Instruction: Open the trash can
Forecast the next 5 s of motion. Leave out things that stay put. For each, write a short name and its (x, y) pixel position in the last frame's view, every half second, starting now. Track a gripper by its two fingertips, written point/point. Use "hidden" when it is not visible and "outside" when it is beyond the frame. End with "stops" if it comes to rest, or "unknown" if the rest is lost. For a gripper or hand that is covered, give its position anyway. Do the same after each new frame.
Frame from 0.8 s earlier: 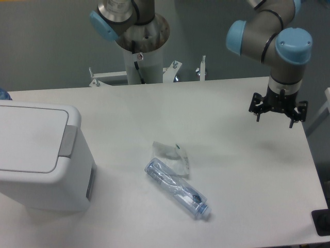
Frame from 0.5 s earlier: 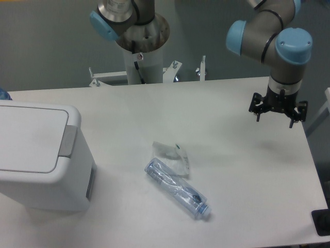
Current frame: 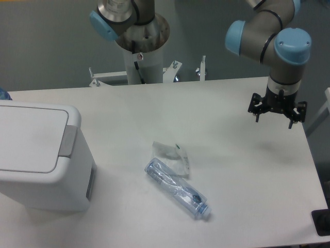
gripper: (288, 125)/(258, 120) (282, 130)/(252, 124) (271, 141)/(241, 139) (250, 151)/(218, 152) (219, 146)/(184, 149) (165, 146)/(126, 145) (123, 147)/(83, 142) (115, 151)/(76, 147) (110, 152)/(71, 147) (110, 152)/(71, 146) (133, 154)/(94, 151)

